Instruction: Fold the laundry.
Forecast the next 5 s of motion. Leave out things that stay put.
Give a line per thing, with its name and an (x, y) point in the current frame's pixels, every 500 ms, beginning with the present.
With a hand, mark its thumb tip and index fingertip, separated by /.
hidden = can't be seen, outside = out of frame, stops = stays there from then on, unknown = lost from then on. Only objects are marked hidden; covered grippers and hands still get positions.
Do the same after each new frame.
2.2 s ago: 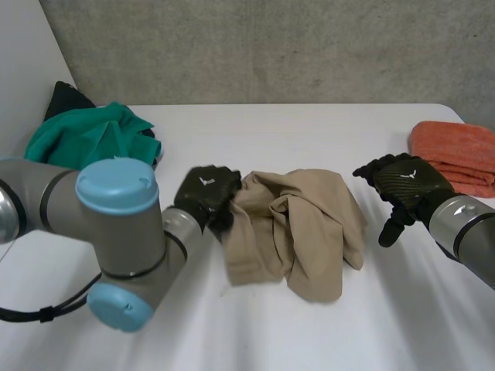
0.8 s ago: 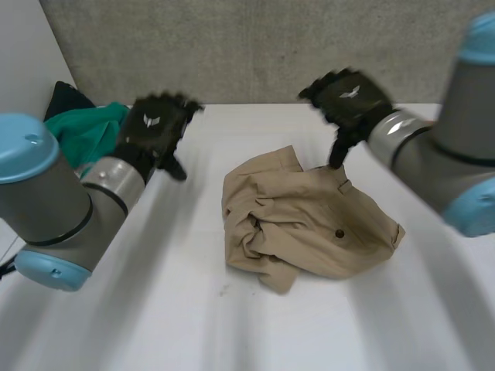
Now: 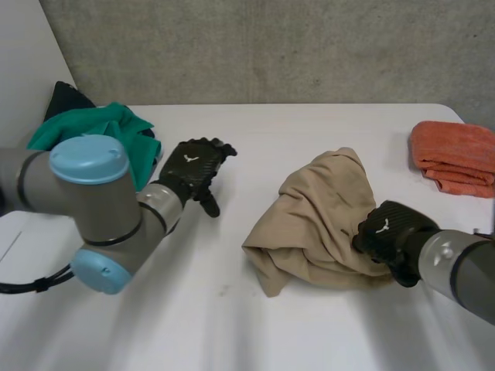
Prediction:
khaki shorts: (321, 230) (325, 230) (326, 233) (325, 233) (319, 225) (317, 200) (288, 198) (251, 202) (247, 206) stops
left robot hand: (215, 214)/(235, 153) (265, 224)/(290, 189) (257, 233)/(283, 181) (258, 280)/(277, 232) (268, 286)/(287, 237) (252, 201)/(261, 170) (217, 166)/(224, 144) (179, 148)/(186, 130) (229, 248)/(242, 205) (247, 281)/(262, 243) (251, 285)/(268, 250)
right robot hand: (379, 264)/(356, 244) (418, 205)/(365, 134) (374, 194)/(338, 139) (426, 264)/(381, 222) (420, 273)/(377, 232) (417, 203)/(395, 180) (396, 178)/(381, 161) (369, 169)/(358, 153) (364, 187)/(352, 168) (361, 200)/(348, 182) (360, 204)/(347, 185)

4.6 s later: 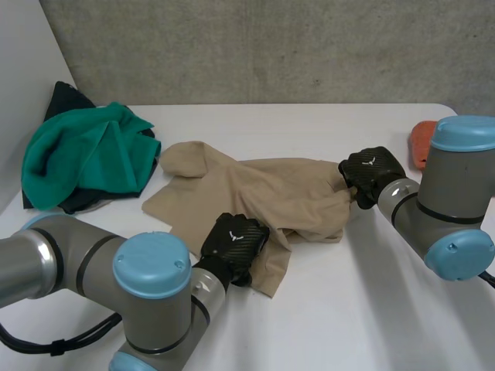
khaki shorts: (247, 207) (247, 207) (248, 193) (250, 124) (273, 139) (298, 192) (303, 207) (301, 206) (302, 223) (306, 242) (309, 222)
left robot hand: (247, 282)/(264, 247) (252, 285)/(269, 251) (256, 288)/(274, 254) outside outside (154, 92)/(159, 49) (200, 196)/(214, 125) (246, 307)/(265, 260) (225, 314)/(239, 292) (202, 289)/(216, 268) (213, 188)/(226, 158)
right robot hand: (360, 202)/(347, 184) (360, 205)/(347, 186) (360, 206)/(346, 187) outside outside (389, 121)/(370, 79) (406, 188)/(373, 136) (419, 243)/(386, 211) (432, 256)/(406, 234) (437, 260)/(411, 240) (414, 209)/(389, 183)

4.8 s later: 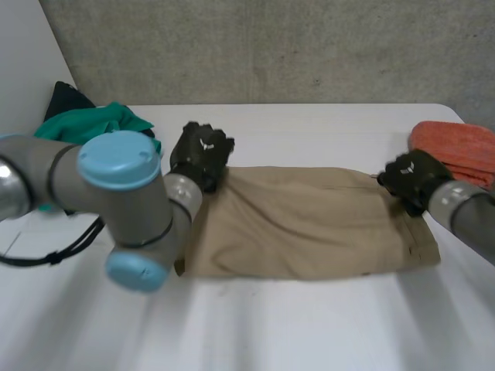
khaki shorts: (306, 224) (313, 218) (321, 213) (329, 207) (288, 206) (279, 218) (280, 222) (281, 227) (314, 197) (370, 149) (426, 100)
left robot hand: (214, 187)/(227, 164) (211, 190)/(225, 150) (208, 193)/(223, 136) (204, 196)/(221, 121) (185, 181)/(197, 98) (205, 154)/(214, 70) (256, 227)/(260, 165) (254, 208)/(263, 137) (260, 174)/(283, 94) (271, 168)/(305, 83) (282, 162)/(328, 73)
right robot hand: (408, 210)/(383, 185) (422, 207)/(399, 181) (435, 204)/(415, 176) (449, 201)/(431, 172) (266, 201)/(248, 171) (287, 200)/(253, 127) (319, 224)/(292, 169) (341, 226)/(308, 165) (377, 186)/(349, 127) (420, 145)/(401, 96) (464, 103)/(453, 65)

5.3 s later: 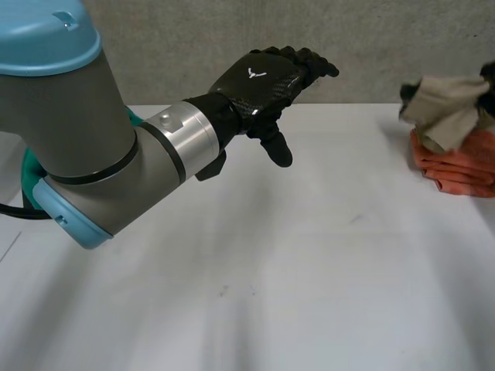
khaki shorts: (455, 110) (463, 142) stops
green towel: (89, 153) (89, 153) (89, 153) (89, 153) (99, 125) (300, 236) (298, 237) (297, 234) (308, 232) (286, 198) (248, 210)
left robot hand: (286, 164)/(337, 73) (288, 172)/(339, 84) (299, 156)/(357, 54) (87, 128)/(101, 61) (94, 107)/(104, 76) (302, 233)/(319, 193) (243, 238)/(263, 183) (207, 227)/(226, 166) (267, 211)/(287, 170) (209, 156)/(217, 127) (166, 179)/(173, 153)
right robot hand: (486, 108)/(481, 77) (490, 167)/(492, 116) outside (393, 175)/(361, 107) (392, 213)/(360, 148) (412, 195)/(386, 124) (363, 222)/(336, 166) (322, 222)/(304, 195) (335, 191)/(312, 171) (370, 160)/(355, 149) (383, 174)/(371, 161)

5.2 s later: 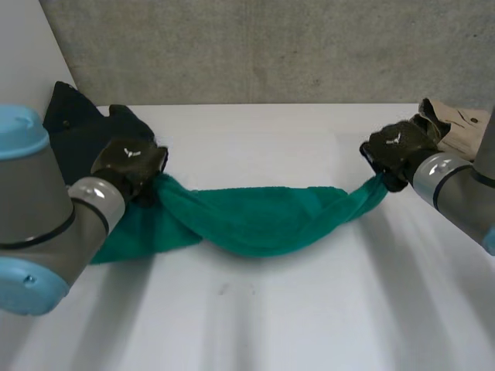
green towel: (232, 220) (234, 225) (232, 222) (232, 213) (226, 208) (208, 197) (224, 220) (196, 182) (203, 151) (242, 147) (255, 127)
left robot hand: (153, 197)/(162, 172) (171, 212)/(179, 185) (172, 197)/(179, 164) (168, 213)/(176, 174) (146, 228)/(152, 201) (86, 141)/(95, 119) (109, 156)/(118, 138) (116, 74)/(117, 53) (103, 39)/(104, 17) (80, 81)/(84, 62) (106, 95)/(111, 77)
right robot hand: (386, 183)/(374, 169) (381, 170)/(368, 152) (354, 185)/(341, 166) (343, 193)/(329, 175) (363, 181)/(345, 159) (450, 119)/(421, 80) (418, 181)/(394, 141) (307, 255)/(295, 191) (350, 203)/(351, 178) (452, 122)/(439, 98) (432, 117)/(420, 94)

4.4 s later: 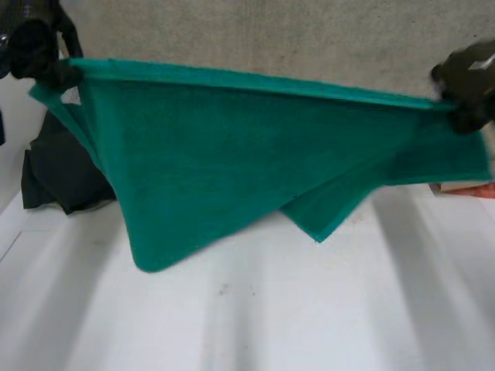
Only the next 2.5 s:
green towel: (240, 151) (253, 131) (266, 111) (270, 174) (273, 224) (271, 209)
left robot hand: (74, 78)/(78, 59) (101, 93)/(105, 74) (127, 107)/(133, 88) (134, 208)/(145, 184) (127, 252)/(141, 229) (148, 184)/(157, 166)
right robot hand: (456, 124)/(442, 99) (436, 118)/(424, 95) (416, 112)/(405, 91) (415, 193)/(398, 173) (421, 225)/(400, 205) (379, 172)/(365, 153)

